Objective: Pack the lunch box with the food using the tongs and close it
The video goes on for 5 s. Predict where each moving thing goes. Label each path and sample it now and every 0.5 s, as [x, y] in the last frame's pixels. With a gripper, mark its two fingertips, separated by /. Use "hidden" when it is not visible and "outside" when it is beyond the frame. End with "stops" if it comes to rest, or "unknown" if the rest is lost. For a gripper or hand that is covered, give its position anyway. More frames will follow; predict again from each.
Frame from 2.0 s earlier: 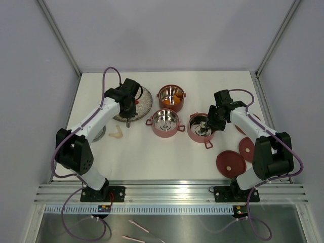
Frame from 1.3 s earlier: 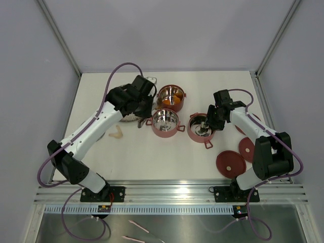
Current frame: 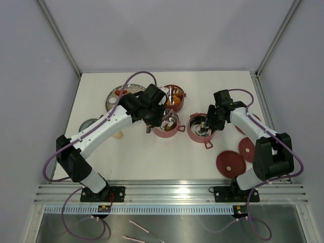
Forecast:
metal tongs: [160, 121] [136, 115] [124, 118] [124, 119] [123, 119] [122, 118] [121, 118] [127, 118] [145, 121] [151, 131] [149, 130]
round beige bun: hidden hidden hidden hidden hidden hidden hidden hidden [158, 104] [168, 118] [166, 124]
robot's left gripper: [157, 123]/[161, 124] [125, 116]/[132, 116] [122, 125]/[128, 125] [119, 126]/[126, 125] [118, 124]/[125, 124] [117, 123]/[124, 122] [120, 121]/[122, 121] [121, 118]/[122, 118] [145, 127]/[146, 128] [148, 134]/[151, 136] [146, 134]/[151, 136]

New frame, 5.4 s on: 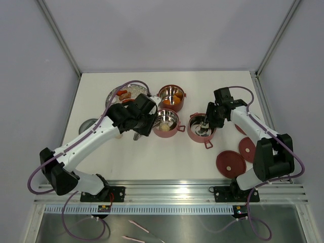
metal tongs: [148, 129] [140, 118] [128, 123] [105, 121] [121, 135] [131, 143] [132, 144] [135, 148] stops
robot's left gripper: [145, 129]/[150, 132] [139, 122]/[142, 123] [126, 127]/[129, 127] [105, 124]/[108, 123] [121, 139]/[124, 139] [130, 146]/[133, 146] [125, 147]/[137, 146] [123, 145]/[138, 144] [125, 135]/[139, 135] [126, 124]/[141, 123] [128, 123]/[143, 122]
robot's right gripper: [204, 124]/[211, 126] [205, 120]/[213, 123] [209, 118]/[217, 121] [209, 118]/[217, 121] [209, 120]/[217, 123] [209, 120]/[217, 123] [209, 122]/[217, 124] [214, 121]/[223, 124] [217, 136]/[226, 141] [214, 155]/[221, 161] [214, 156]/[218, 159]

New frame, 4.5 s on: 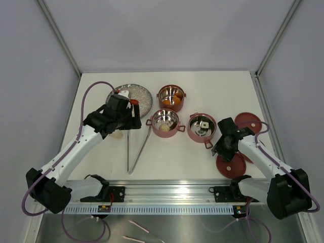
dark red round lid: [231, 164] [230, 164] [225, 156] [216, 137] [206, 118] [203, 121] [203, 123] [205, 124] [207, 126] stops
robot's left gripper: [126, 124]/[141, 124] [128, 123]/[142, 122] [129, 121]/[143, 121] [126, 115]/[140, 114] [121, 113]/[136, 112] [120, 114]/[135, 113] stops
robot's right gripper: [214, 155]/[221, 160] [214, 157]/[218, 159] [217, 157]/[217, 157] [220, 126]/[220, 126] [194, 115]/[194, 115] [188, 120]/[188, 120] [190, 122]/[190, 122] [192, 123]/[192, 123] [193, 125]/[193, 125] [190, 125]/[197, 125] [205, 113]/[205, 113]

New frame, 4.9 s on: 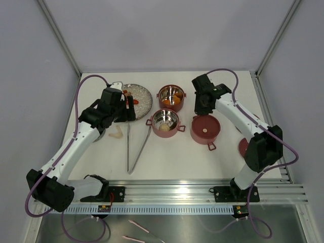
dark red round lid: [248, 124] [248, 124] [248, 124] [248, 124] [248, 124] [248, 124] [248, 124] [248, 124] [246, 116] [221, 107] [179, 112]
robot's left gripper: [119, 116]/[134, 114] [119, 116]/[134, 114] [119, 116]/[134, 114] [119, 116]/[134, 114] [119, 116]/[134, 115] [119, 117]/[134, 115] [120, 118]/[135, 116] [120, 118]/[135, 117] [123, 119]/[137, 118] [128, 117]/[140, 115] [111, 107]/[124, 102]
robot's right gripper: [200, 114]/[200, 114] [205, 125]/[205, 125] [208, 121]/[208, 121] [208, 129]/[208, 129] [210, 122]/[210, 122] [214, 116]/[214, 116] [242, 122]/[248, 126] [236, 115]/[241, 118] [237, 118]/[237, 118] [210, 94]/[210, 94] [161, 114]/[161, 114]

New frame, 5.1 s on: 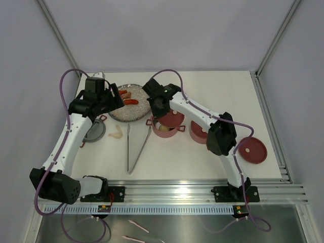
dark red round lid: [171, 116] [167, 120] stops
robot's left gripper: [110, 108]/[123, 103] [109, 108]/[122, 103] [109, 109]/[122, 104] [109, 110]/[122, 105] [109, 111]/[122, 106] [109, 111]/[122, 106] [118, 115]/[130, 110] [123, 114]/[134, 110] [134, 116]/[134, 116] [143, 123]/[143, 123] [148, 126]/[148, 126]
robot's right gripper: [158, 117]/[158, 117] [155, 123]/[155, 123] [151, 124]/[155, 122] [155, 116]/[155, 116] [163, 121]/[163, 121] [169, 111]/[169, 111] [174, 123]/[174, 123] [173, 122]/[173, 122] [161, 113]/[161, 113] [161, 118]/[161, 118] [162, 118]/[162, 118]

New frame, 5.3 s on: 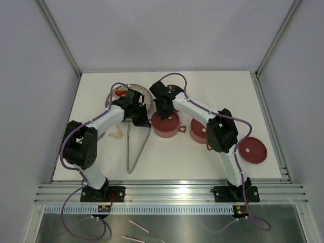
dark red round lid: [253, 150] [253, 150] [253, 150] [253, 150] [253, 150] [253, 150] [253, 150] [253, 150] [252, 149] [244, 134] [238, 121]
robot's left gripper: [150, 126]/[150, 126] [152, 125]/[152, 125] [153, 125]/[153, 125] [151, 125]/[151, 125] [149, 119]/[149, 119] [147, 116]/[147, 116] [143, 117]/[143, 117] [140, 115]/[140, 115] [141, 116]/[141, 116] [143, 114]/[143, 114] [143, 110]/[143, 110]
robot's right gripper: [163, 119]/[163, 119] [162, 116]/[162, 116] [162, 119]/[162, 119] [162, 117]/[162, 117] [164, 120]/[164, 120] [170, 121]/[170, 121] [179, 108]/[179, 108] [238, 133]/[247, 141] [240, 137]/[246, 143] [238, 137]/[238, 137] [207, 93]/[207, 93]

